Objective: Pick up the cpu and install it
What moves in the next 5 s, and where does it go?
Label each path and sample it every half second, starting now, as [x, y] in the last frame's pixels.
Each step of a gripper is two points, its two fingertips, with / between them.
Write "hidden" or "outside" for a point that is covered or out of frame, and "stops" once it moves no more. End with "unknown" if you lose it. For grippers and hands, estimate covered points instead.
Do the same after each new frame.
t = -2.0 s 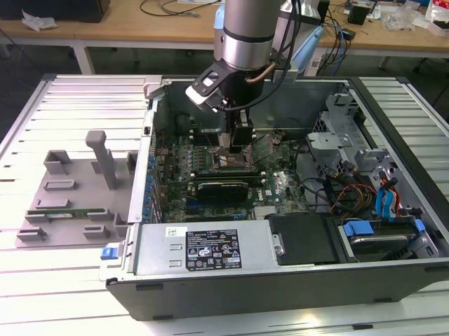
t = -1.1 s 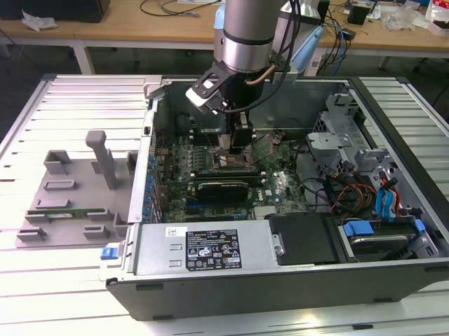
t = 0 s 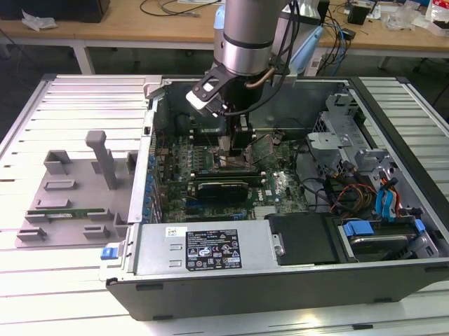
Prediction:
square silver CPU: [231, 145] [231, 145] [232, 146] [232, 148] [233, 150] [233, 153] [233, 155] stops
gripper: [234, 164]/[231, 149] [234, 165]/[231, 149] [235, 164]/[231, 149] [235, 166]/[231, 151] [235, 168]/[231, 153] [235, 171]/[232, 156] [235, 174]/[231, 159] [234, 175]/[231, 160] [234, 175]/[231, 160] [234, 176]/[231, 159] [235, 172]/[232, 155]

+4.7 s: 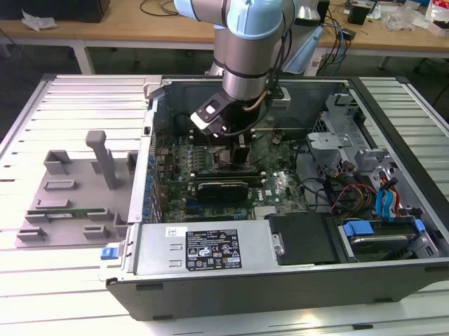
gripper: [234, 175]/[231, 158] [235, 170]/[232, 155] [230, 165]/[230, 164] [232, 166]/[232, 166] [234, 165]/[234, 165] [234, 161]/[234, 161] [235, 153]/[235, 152] [236, 147]/[236, 147] [236, 141]/[236, 141] stops

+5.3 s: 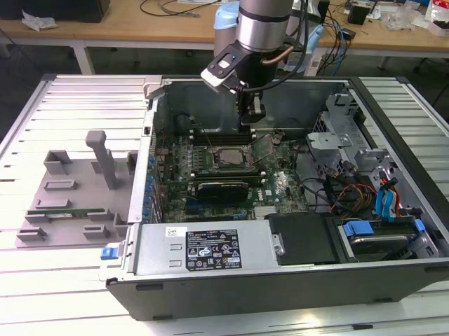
gripper: [243, 141]/[242, 141] [250, 141]/[250, 141] [259, 141]/[259, 141] [265, 141]/[265, 141] [271, 141]/[271, 141] [277, 141]/[277, 141] [282, 141]/[282, 141] [282, 146]/[282, 146] [281, 150]/[281, 150] [280, 152]/[280, 152] [277, 153]/[277, 152]

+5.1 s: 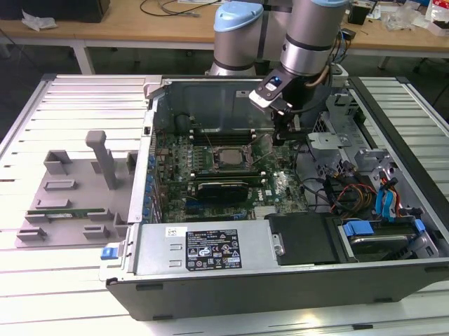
metal CPU socket retention frame: [260, 148] [259, 148] [257, 147] [256, 147] [255, 146] [253, 146] [251, 146] [249, 145] [246, 147] [241, 150] [237, 153]
gripper: [276, 153]/[276, 152] [272, 153]/[272, 153] [270, 153]/[270, 153] [268, 153]/[268, 153] [265, 153]/[265, 153] [262, 153]/[262, 153] [260, 153]/[260, 153] [258, 153]/[258, 153] [256, 153]/[256, 153] [253, 153]/[253, 153] [250, 154]/[250, 153]

